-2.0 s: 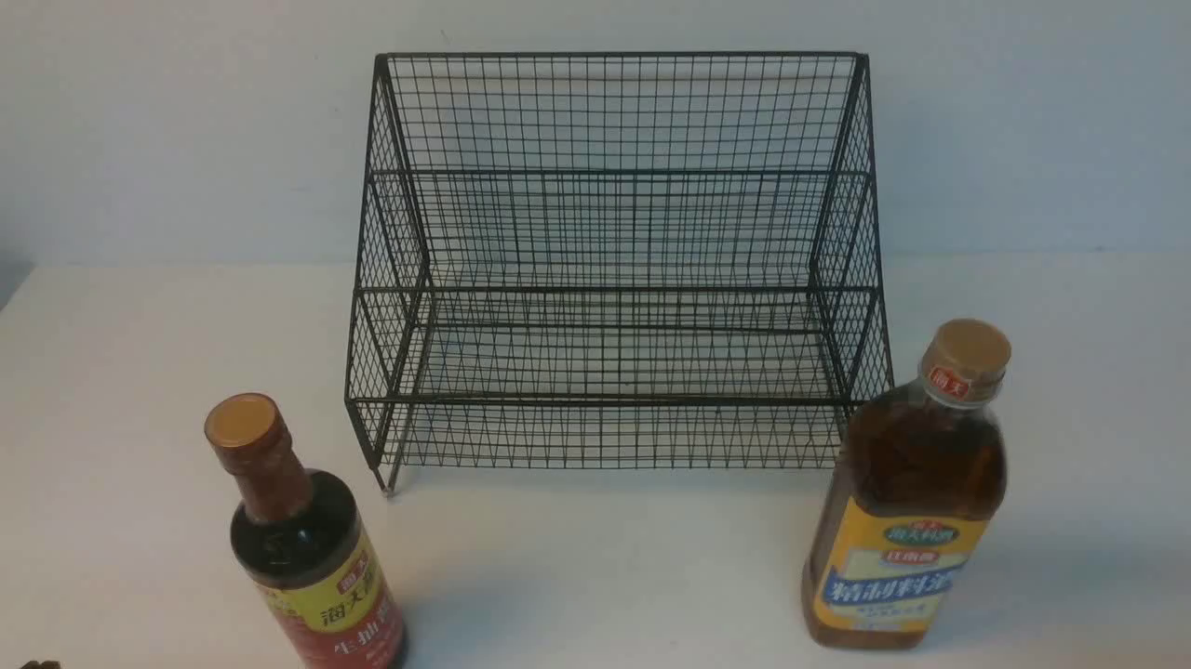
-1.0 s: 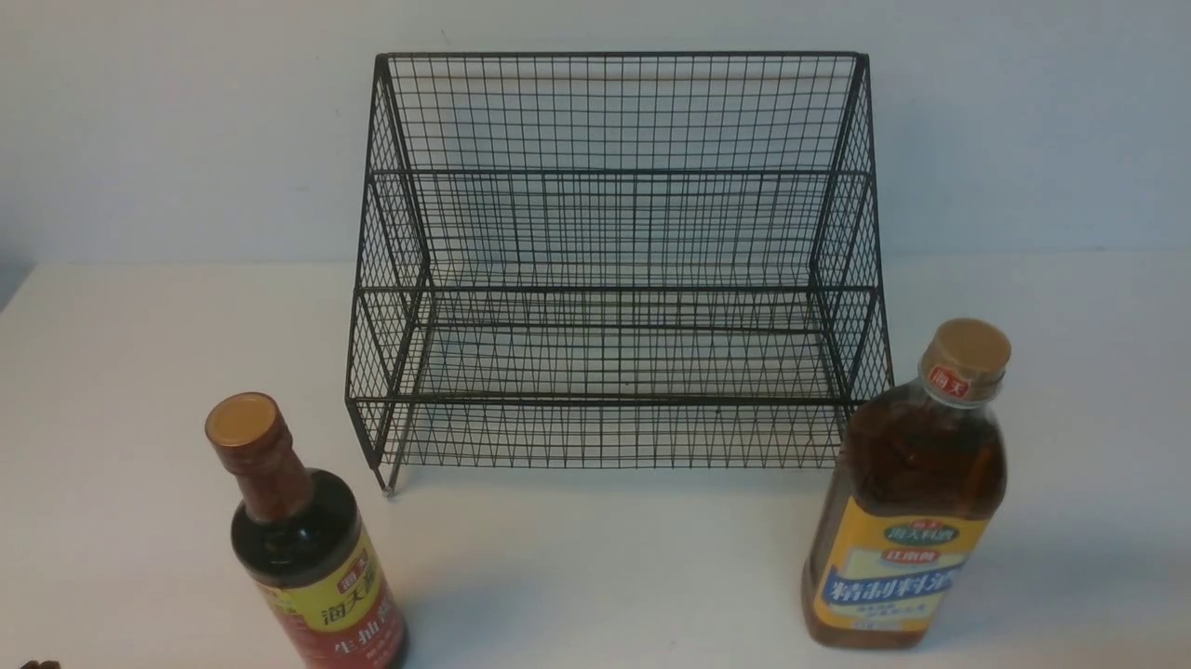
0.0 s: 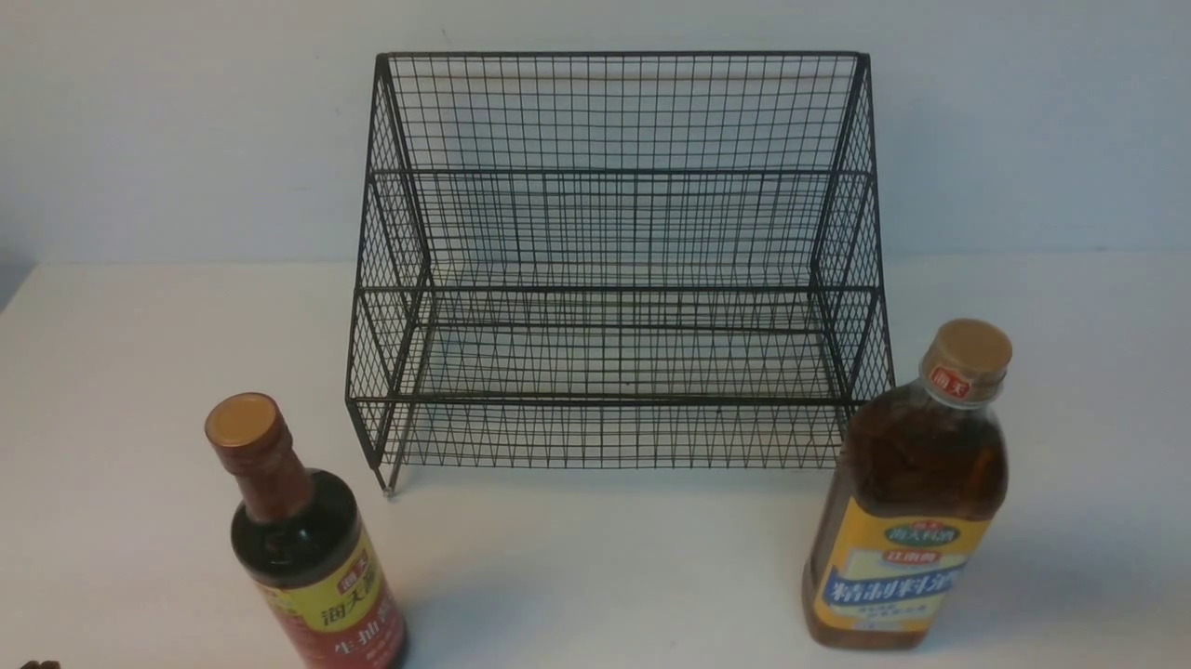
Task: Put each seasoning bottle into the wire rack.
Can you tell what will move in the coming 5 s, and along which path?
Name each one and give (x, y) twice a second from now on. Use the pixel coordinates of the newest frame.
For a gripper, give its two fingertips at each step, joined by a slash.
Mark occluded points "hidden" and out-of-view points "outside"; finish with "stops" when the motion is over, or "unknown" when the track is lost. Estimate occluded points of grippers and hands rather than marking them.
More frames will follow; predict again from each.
amber cooking wine bottle with yellow label: (908, 498) (908, 498) (908, 498) (908, 498) (908, 498) (941, 531) (947, 338) (886, 165) (845, 97) (838, 91) (822, 157)
robot's right gripper: outside outside (1061, 392)/(1111, 382) (939, 361)/(1012, 326) (897, 391)/(964, 357) (933, 402)/(973, 373) (1000, 140)/(1041, 107) outside outside outside outside

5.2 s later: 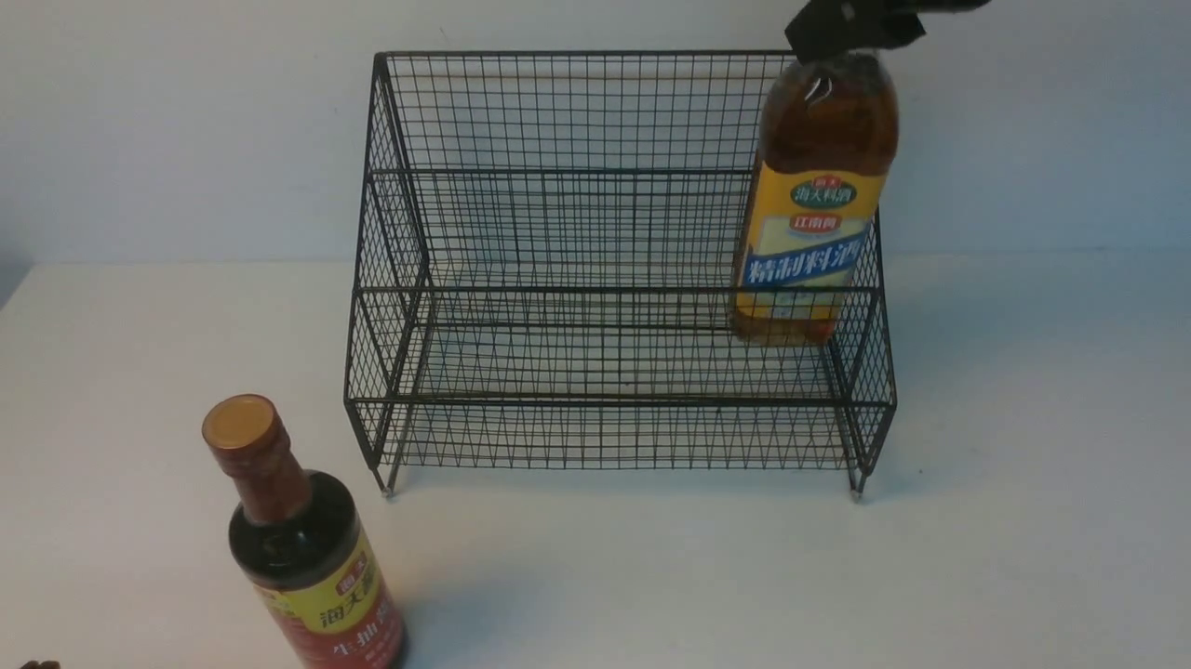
amber cooking wine bottle with yellow label: (815, 184) (824, 217) (815, 236) (802, 235) stops
robot's right gripper: (808, 28)/(843, 7) (816, 101)/(851, 84) (819, 95)/(858, 83) (804, 84)/(859, 73) outside outside outside outside outside outside outside

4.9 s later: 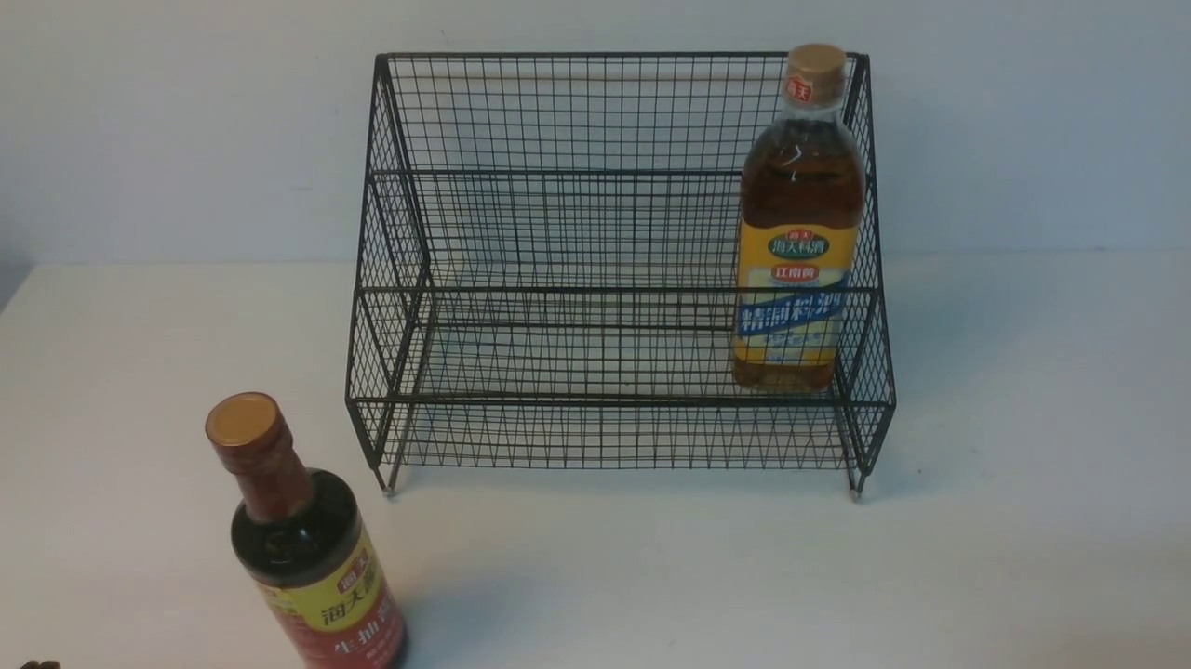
dark soy sauce bottle with red label: (311, 552) (311, 552) (311, 552) (311, 552) (311, 552) (311, 552) (311, 552) (311, 552) (313, 511) (338, 325) (376, 84)
robot's left gripper: (35, 666)/(35, 666) (35, 666)/(35, 666) (31, 666)/(31, 666) (15, 664)/(15, 664) (91, 650)/(91, 650) outside (110, 430)/(162, 441) (166, 369)/(270, 398) (248, 408)/(288, 423) outside outside

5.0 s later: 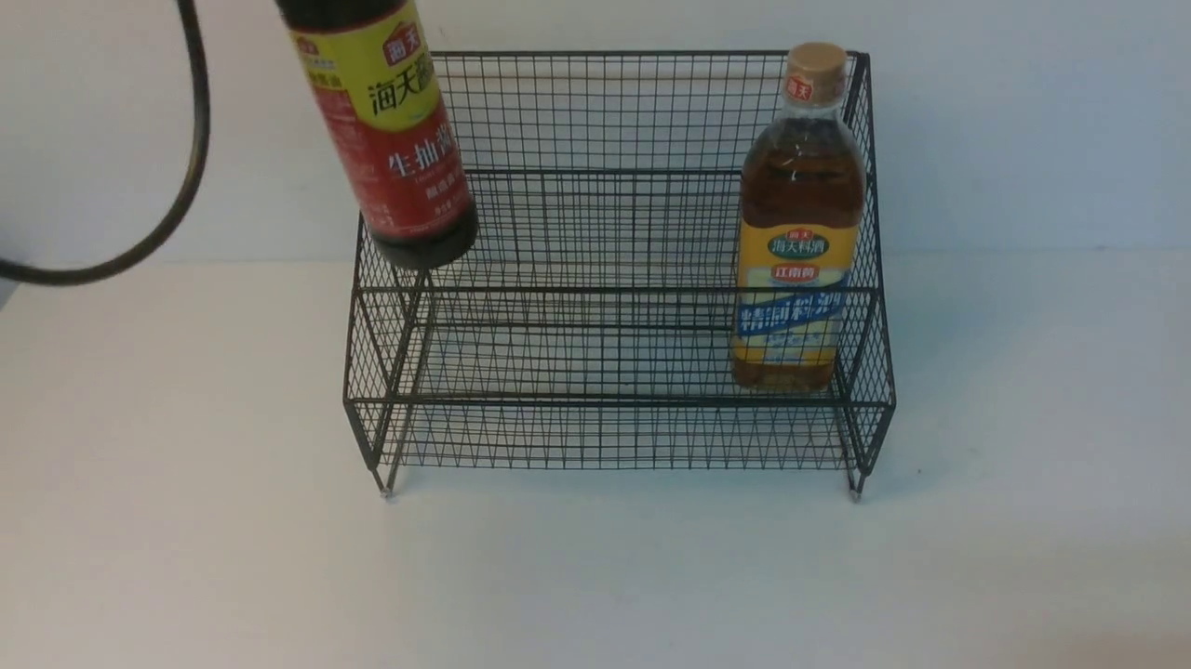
dark soy sauce bottle with red label: (374, 80) (402, 136) (416, 180) (426, 219) (432, 245) stops
robot's left gripper: outside outside outside (395, 69)/(423, 83) (366, 54)/(406, 65) (318, 12)/(363, 28) (166, 88)/(173, 93) (91, 521)/(91, 521) (124, 598)/(124, 598) (66, 610)/(66, 610) (84, 661)/(84, 661)

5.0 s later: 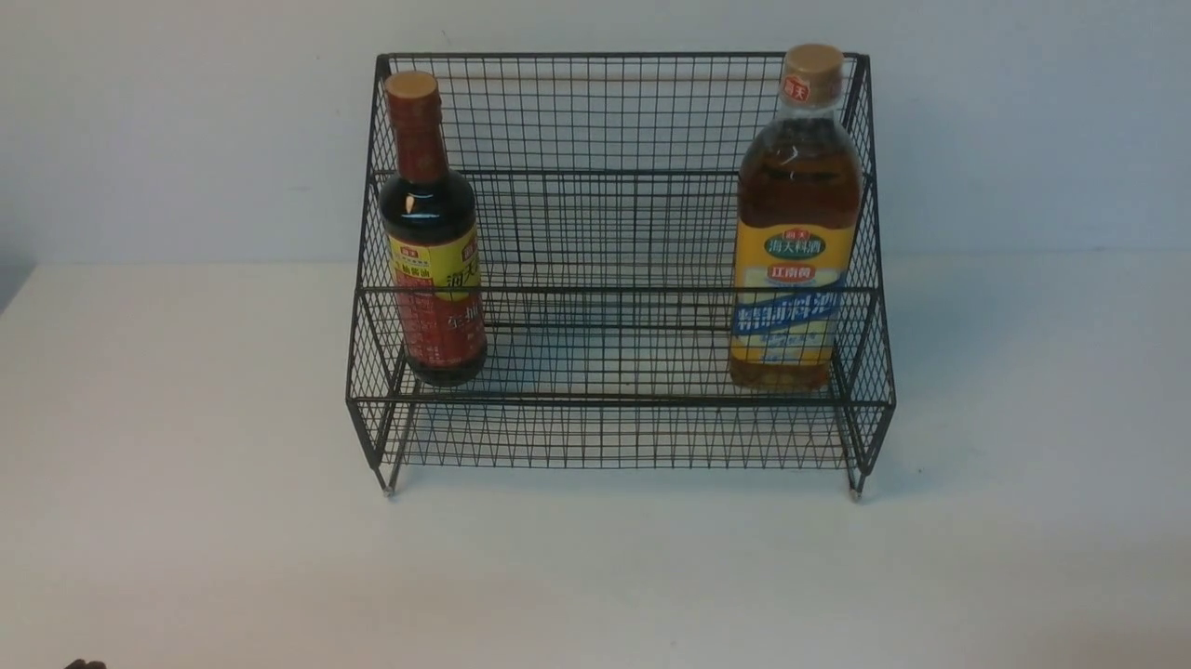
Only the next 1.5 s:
robot's left gripper: (85, 663)/(85, 663) (45, 664)/(45, 664) stops

